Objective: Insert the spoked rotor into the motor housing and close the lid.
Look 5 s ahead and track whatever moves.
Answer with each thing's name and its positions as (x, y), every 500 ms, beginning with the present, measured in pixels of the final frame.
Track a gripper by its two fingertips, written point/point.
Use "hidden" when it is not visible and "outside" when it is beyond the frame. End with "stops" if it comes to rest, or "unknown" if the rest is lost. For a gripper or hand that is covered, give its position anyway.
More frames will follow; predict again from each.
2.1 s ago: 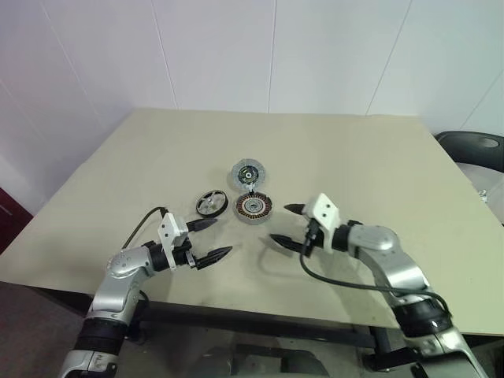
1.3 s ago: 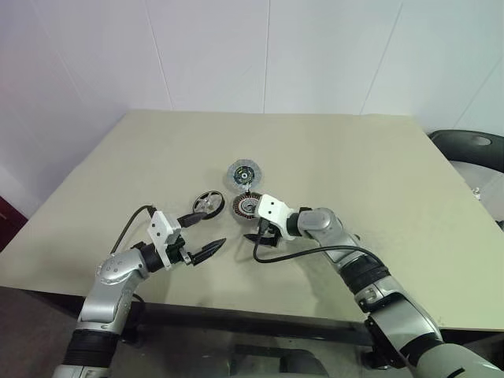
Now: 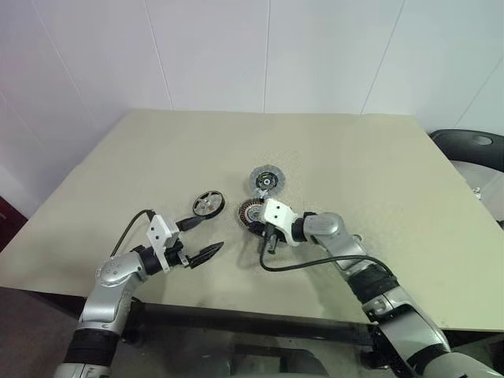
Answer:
motor housing with copper coils: (255, 215) (264, 246) (264, 254) (265, 259) (268, 260) (267, 259) (264, 259) stops
round grey lid with circuit board: (267, 181) (268, 208) (268, 215) (272, 218) (274, 219) (273, 218) (270, 220) stops
small metal ring: (357, 239) hidden hidden hidden hidden (361, 240) (354, 242) (337, 244) (304, 242) (277, 250) (261, 255)
left gripper: (205, 217)/(224, 243) (207, 219)/(225, 245) (209, 220)/(227, 245) (214, 219)/(232, 245) (228, 217)/(244, 244) (234, 213)/(248, 241) (231, 210)/(247, 238) (231, 213)/(246, 241) (230, 216)/(244, 246) (223, 218)/(237, 249) (220, 219)/(234, 249)
right gripper: (257, 213)/(249, 228) (265, 252)/(261, 261) (269, 244)/(264, 258) (295, 212)/(287, 237) (358, 222)/(344, 239) (374, 231)/(354, 248) (362, 235)/(346, 248) (337, 241)/(332, 245) (304, 237)/(300, 243) (278, 245)/(274, 251) (262, 250)/(258, 257)

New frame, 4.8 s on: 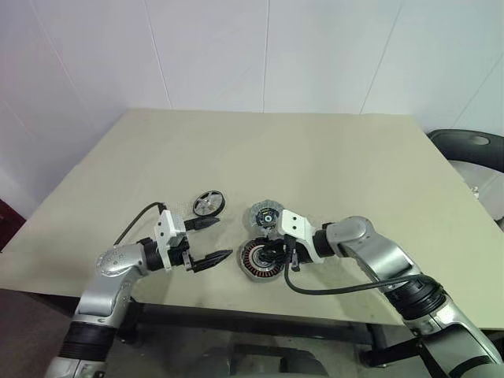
round grey lid with circuit board: (268, 218) (263, 219) (257, 221) (251, 222) stops

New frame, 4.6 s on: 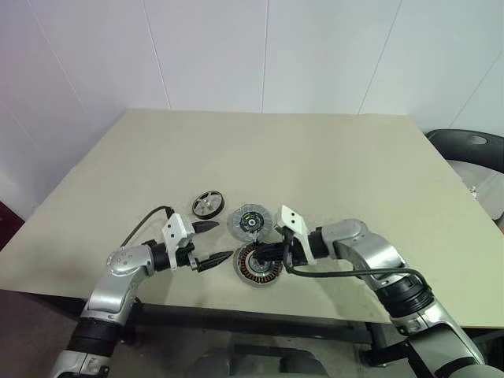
round grey lid with circuit board: (251, 222) (252, 222) (253, 222) (253, 222) (253, 222) (253, 222) (259, 221) (261, 222) (258, 222) (254, 221) (251, 220)
spoked rotor: (209, 204) (209, 204) (209, 205) (209, 205) (209, 205) (209, 205) (218, 203) (225, 202) (237, 217) (251, 236) (260, 250)
left gripper: (219, 224)/(233, 252) (219, 224)/(233, 252) (219, 224)/(233, 253) (206, 220)/(224, 240) (194, 215)/(214, 227) (203, 218)/(210, 217) (213, 198)/(216, 201) (221, 194)/(223, 198) (233, 208)/(233, 213) (247, 227)/(245, 232) (255, 240)/(252, 245)
right gripper: (254, 250)/(253, 256) (256, 253)/(254, 259) (257, 256)/(255, 261) (262, 250)/(260, 255) (266, 245)/(264, 249) (278, 228)/(277, 232) (282, 228)/(281, 232) (280, 228)/(280, 231) (285, 234)/(285, 237) (291, 242)/(290, 245) (295, 246)/(295, 250)

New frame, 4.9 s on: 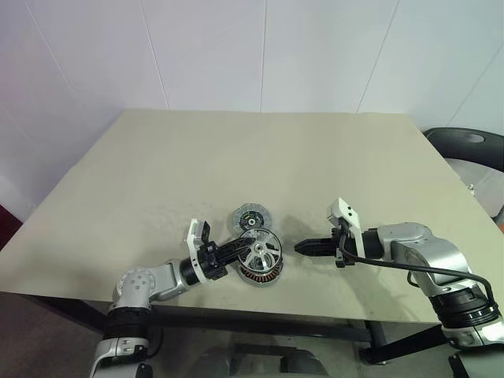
spoked rotor: (260, 250) (260, 251) (261, 253) (259, 257) (260, 256) (261, 258) stops
left gripper: (255, 239)/(252, 245) (256, 241)/(252, 247) (256, 243)/(253, 248) (254, 239)/(250, 246) (238, 223)/(236, 229) (246, 235)/(244, 239) (251, 231)/(250, 235) (250, 226)/(250, 229) (232, 221)/(233, 224) (230, 223)/(230, 226) (227, 225)/(228, 228)
right gripper: (295, 246)/(295, 250) (295, 246)/(295, 249) (295, 246)/(295, 249) (295, 245)/(294, 248) (292, 245)/(291, 248) (291, 245)/(291, 248) (291, 245)/(291, 248) (279, 244)/(277, 253) (255, 238)/(249, 273) (257, 243)/(254, 264) (260, 247)/(259, 256)

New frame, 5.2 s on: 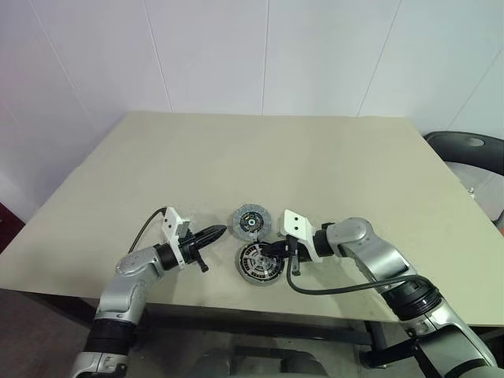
motor housing with copper coils: (260, 263) (258, 263) (258, 263) (259, 262) (260, 258) (259, 240) (261, 237) (271, 246) (275, 250) (270, 248) (270, 248)
round grey lid with circuit board: (251, 222) (250, 221) (250, 221) (252, 222) (250, 225) (293, 224) (298, 228) (312, 240) (321, 249) stops
spoked rotor: (261, 261) (259, 261) (259, 261) (260, 260) (262, 254) (261, 237) (262, 235) (272, 244) (276, 249) (271, 245) (271, 245)
left gripper: (226, 226)/(227, 228) (225, 231)/(226, 233) (213, 237)/(214, 240) (214, 235)/(215, 237) (216, 235)/(217, 237) (215, 237)/(216, 240) (217, 239)/(217, 241) (217, 238)/(217, 240) (217, 238)/(217, 241) (218, 239)/(218, 242) (221, 238)/(221, 240)
right gripper: (261, 249)/(261, 253) (267, 248)/(266, 255) (275, 249)/(277, 270) (272, 245)/(284, 285) (276, 243)/(281, 270) (277, 231)/(277, 257) (278, 230)/(277, 256) (286, 236)/(286, 265) (287, 237)/(288, 266) (294, 216)/(296, 238) (328, 207)/(328, 220)

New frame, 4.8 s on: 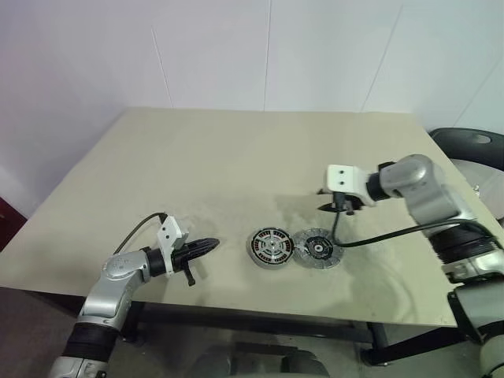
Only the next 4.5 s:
round grey lid with circuit board: (318, 248) (316, 246) (308, 245) (290, 243) (272, 242) (267, 246) (269, 246) (268, 244) (271, 238) (272, 238)
left gripper: (219, 239)/(220, 242) (224, 236)/(224, 238) stops
right gripper: (317, 192)/(317, 208) (345, 230)/(343, 238) (336, 242)/(334, 246) (302, 236)/(301, 241) (269, 231)/(268, 235) (257, 231)/(252, 254) (266, 228)/(260, 257) (263, 226)/(257, 250) (267, 222)/(260, 244) (268, 222)/(262, 244)

